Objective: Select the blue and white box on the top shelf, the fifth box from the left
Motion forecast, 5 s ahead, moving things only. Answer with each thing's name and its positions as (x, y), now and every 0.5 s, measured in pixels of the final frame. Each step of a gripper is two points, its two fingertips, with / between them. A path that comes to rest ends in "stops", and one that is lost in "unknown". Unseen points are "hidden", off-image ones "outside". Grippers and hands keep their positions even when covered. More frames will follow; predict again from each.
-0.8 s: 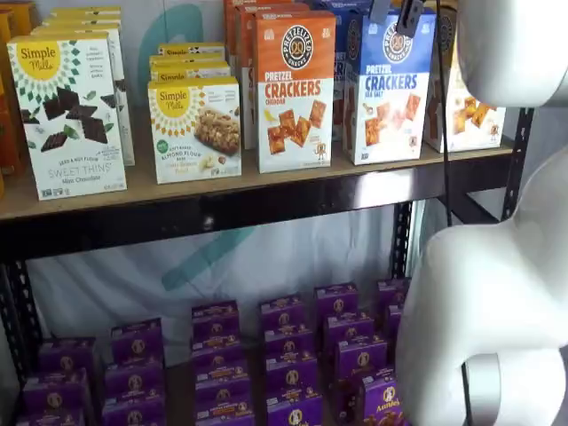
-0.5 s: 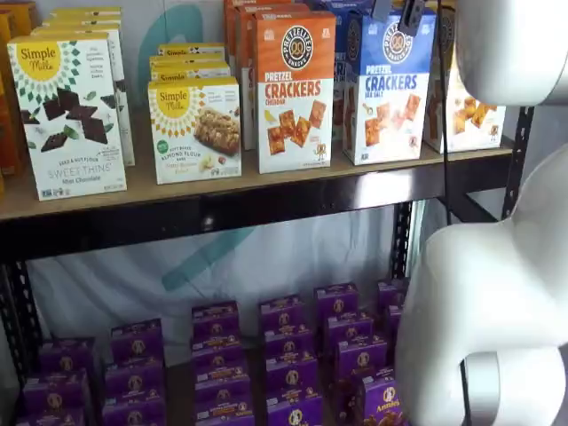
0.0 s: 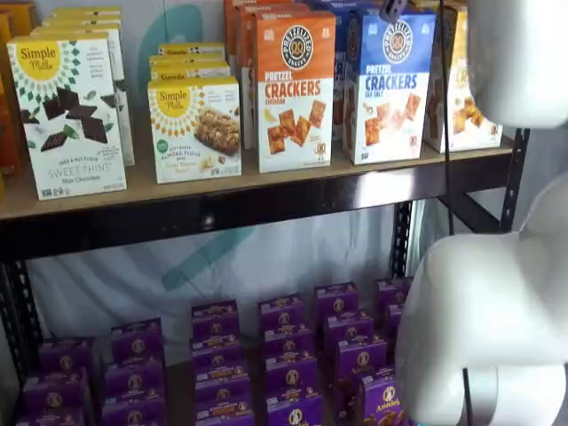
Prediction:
robot gripper: (389, 21)/(396, 7) (390, 22)/(390, 4) (392, 27)/(383, 4) (395, 38)/(381, 13) (401, 46)/(384, 21) (402, 48)/(386, 24) (398, 54)/(385, 31) (399, 54)/(386, 33) (401, 53)/(387, 33) (403, 52)/(389, 34) (407, 45)/(393, 27)

